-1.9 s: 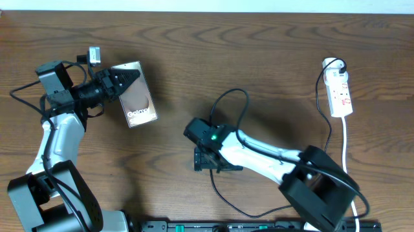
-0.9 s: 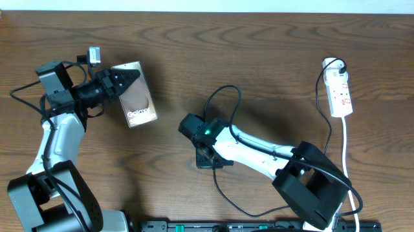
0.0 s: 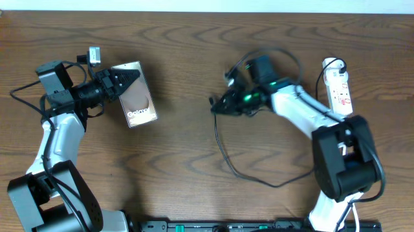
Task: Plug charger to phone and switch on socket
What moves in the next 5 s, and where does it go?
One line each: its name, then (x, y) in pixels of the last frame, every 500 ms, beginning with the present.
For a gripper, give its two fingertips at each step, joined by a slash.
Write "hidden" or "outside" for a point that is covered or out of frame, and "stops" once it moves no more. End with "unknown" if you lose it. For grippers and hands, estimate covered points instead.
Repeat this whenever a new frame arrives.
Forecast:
Galaxy smartphone: (135, 94) (135, 94) (135, 91) (130, 78) stops
black charger cable: (304, 176) (303, 173) (298, 172) (290, 169) (287, 169) (288, 168) stops
robot's left gripper: (138, 73)/(138, 73) (138, 73)/(138, 73) (138, 69)/(138, 69) (133, 57)/(134, 56) stops
robot's right gripper: (212, 108)/(212, 108) (214, 99)/(214, 99) (206, 105)/(206, 105) (197, 101)/(197, 101) (188, 105)/(188, 105) (187, 100)/(188, 101) (197, 104)/(198, 104) (210, 106)/(212, 107) (209, 99)/(215, 100) (197, 95)/(210, 96) (196, 97)/(210, 98)

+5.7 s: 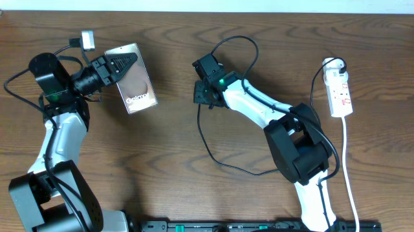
Galaxy smartphone: (131, 78) (131, 78) (131, 78) (131, 78) (131, 78) (131, 78) (131, 78) (127, 68) (128, 61) (131, 56) (129, 53)
black charger cable: (290, 167) (290, 167) (290, 167) (290, 167) (297, 177) (289, 177) (277, 175) (272, 173) (261, 170) (253, 163) (252, 161)
robot's left gripper: (135, 56)/(135, 56) (135, 56)/(135, 56) (135, 56)/(135, 56) (135, 56)/(135, 56) (135, 56)/(135, 56) (135, 56)/(135, 56) (135, 56)/(136, 56) (131, 45)/(131, 45) (129, 38)/(130, 38) (134, 33)/(134, 33) (129, 31)/(129, 31)
robot's right gripper: (197, 95)/(210, 97) (197, 95)/(206, 96) (198, 98)/(202, 98) (201, 99)/(201, 99) (215, 120)/(215, 120) (215, 131)/(215, 131) (181, 111)/(181, 111) (178, 105)/(178, 105) (167, 108)/(167, 108) (158, 103)/(158, 103) (157, 100)/(157, 100)

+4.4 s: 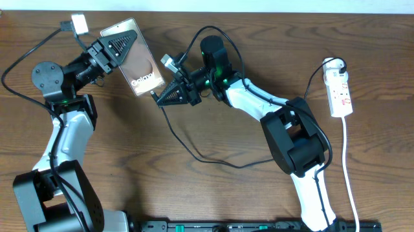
robot's left gripper: (134, 33)/(134, 34) (130, 32)/(131, 32) (126, 30)/(126, 30) (126, 31)/(127, 31) (128, 32)/(128, 32) (129, 32)/(130, 32) (136, 32)/(136, 32) (135, 31)/(135, 31) (137, 34)/(137, 34) (131, 37)/(131, 37) (130, 36)/(130, 36)

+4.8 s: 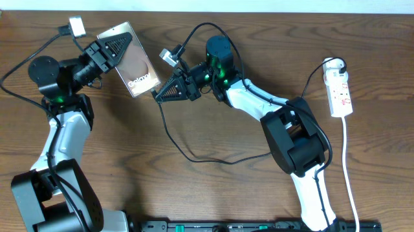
robot's left gripper: (130, 37)/(131, 37) (131, 36)/(131, 36) (131, 36)/(131, 36) (131, 37)/(131, 37) (130, 36)/(130, 36) (121, 34)/(121, 34) (123, 36)/(123, 36) (128, 36)/(129, 36) stops

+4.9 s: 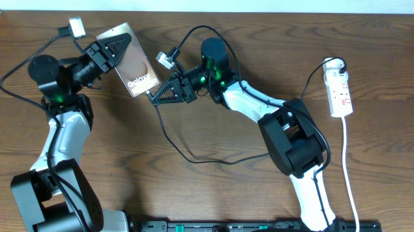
Galaxy smartphone: (128, 60) (128, 60) (128, 61) (128, 61) (125, 59) (125, 59) (116, 62) (113, 66) (113, 71) (120, 85) (130, 97)
black charger cable: (249, 158) (249, 158) (249, 159) (249, 158) (247, 157) (247, 157) (242, 155) (239, 154) (238, 156) (241, 164) (249, 169)
robot's left gripper: (129, 37)/(130, 37) (130, 38)/(130, 38) (130, 38)/(130, 38) (130, 38)/(130, 38) (127, 36)/(127, 36) (127, 36)/(127, 36) (116, 39)/(116, 39) (111, 44)/(111, 44) (113, 46)/(113, 46) (122, 64)/(122, 64) (129, 74)/(129, 73)
robot's right gripper: (154, 101)/(154, 101) (154, 102)/(154, 102) (154, 101)/(154, 101) (153, 99)/(153, 99) (150, 95)/(150, 95) (150, 93)/(149, 92) (152, 93)/(149, 86) (178, 68)/(187, 73) (208, 65)/(230, 69) (217, 60)/(243, 62) (214, 62)/(240, 63)

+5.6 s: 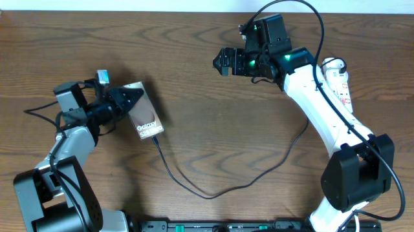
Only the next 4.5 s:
Galaxy smartphone: (142, 111) (147, 118) (150, 123) (149, 127) (149, 129) (148, 130) (148, 132) (147, 133) stops
black charger cable: (261, 176) (266, 178) (269, 179) stops
robot's left gripper: (141, 92)/(142, 92) (145, 99)/(146, 99) (147, 107)/(148, 106) (145, 112)/(145, 111) (144, 115)/(144, 114) (143, 116)/(145, 115) (141, 118)/(149, 110) (139, 121)/(150, 109) (132, 125)/(147, 109) (124, 133)/(140, 115)

